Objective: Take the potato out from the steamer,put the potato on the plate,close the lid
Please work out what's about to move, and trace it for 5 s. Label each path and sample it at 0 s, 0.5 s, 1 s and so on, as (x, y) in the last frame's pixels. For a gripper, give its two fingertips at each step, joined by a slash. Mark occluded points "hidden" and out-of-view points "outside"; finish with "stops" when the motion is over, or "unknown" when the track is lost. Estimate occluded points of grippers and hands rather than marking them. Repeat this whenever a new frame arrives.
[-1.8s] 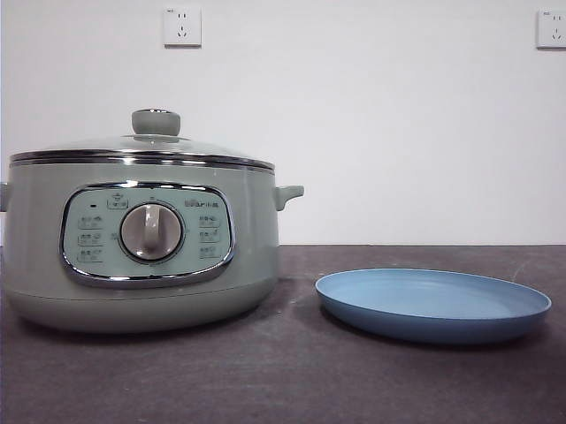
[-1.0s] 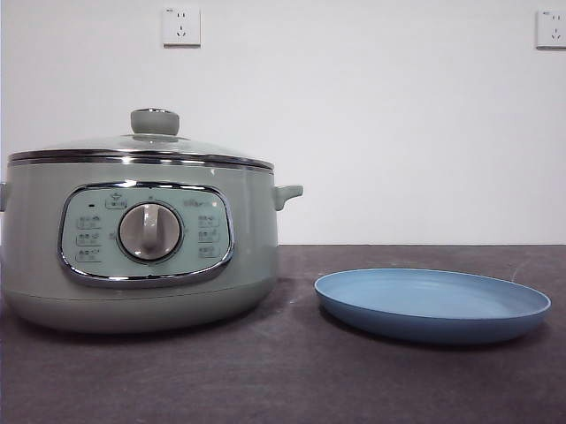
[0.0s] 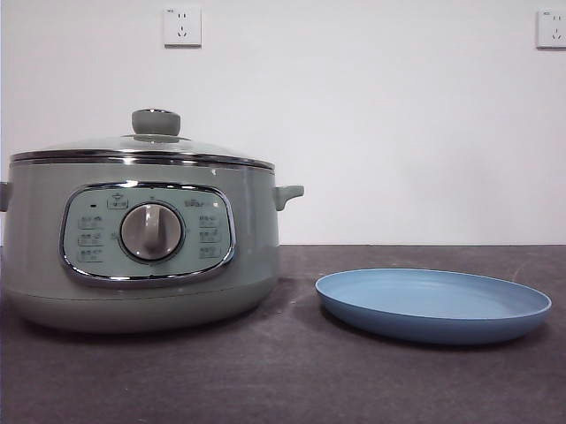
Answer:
glass lid with knob: (143, 148) (143, 148) (143, 148) (143, 148) (143, 148) (143, 148) (126, 124) (88, 21) hidden hidden hidden
left gripper: outside outside outside (125, 92)/(187, 76) (135, 136)/(193, 135) (141, 134)/(186, 137) (130, 103)/(169, 109) outside outside outside outside
right gripper: outside outside outside outside outside outside outside outside (198, 0)/(272, 56) (116, 154)/(189, 169) (142, 199)/(180, 199)

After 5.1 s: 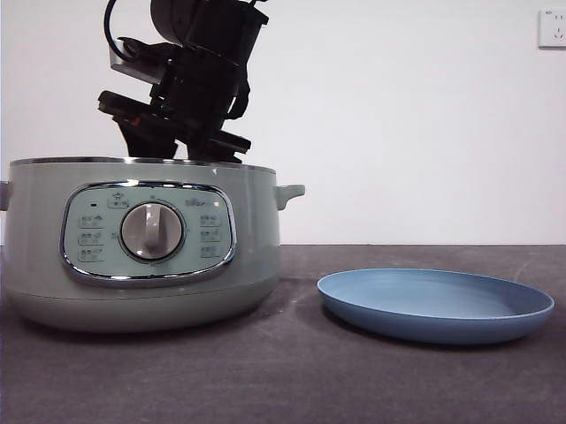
glass lid with knob: hidden hidden hidden hidden hidden hidden hidden hidden (93, 11) (124, 78) (142, 133)
brown potato: hidden (186, 16) (434, 8) (483, 168) (459, 279) (453, 284) (450, 282) (459, 282) (459, 282) (466, 282) (465, 282)
left gripper: outside outside outside outside outside outside outside outside outside (111, 49)/(159, 52) (139, 114)/(181, 116)
right gripper: (146, 203)/(180, 201) (180, 0)/(214, 12) (423, 6)/(460, 5) (460, 153)/(504, 140) (439, 261)/(479, 253) (434, 266)/(475, 258) (428, 272)/(480, 268) (406, 206)/(481, 214) (429, 80)/(509, 104) (470, 4)/(549, 40) (475, 4)/(554, 40)

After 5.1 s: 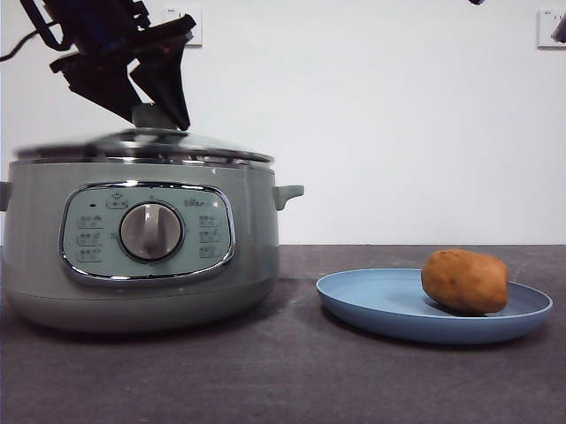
left gripper: (144, 127)/(186, 129) (142, 130)/(185, 132) (137, 132)/(180, 134) (120, 105)/(181, 99) (125, 16)/(181, 0) outside outside outside outside outside outside
right gripper: (476, 4)/(555, 40) (477, 4)/(556, 40) (483, 7)/(563, 42) (480, 6)/(557, 40) (447, 0)/(501, 24) outside outside outside outside outside outside

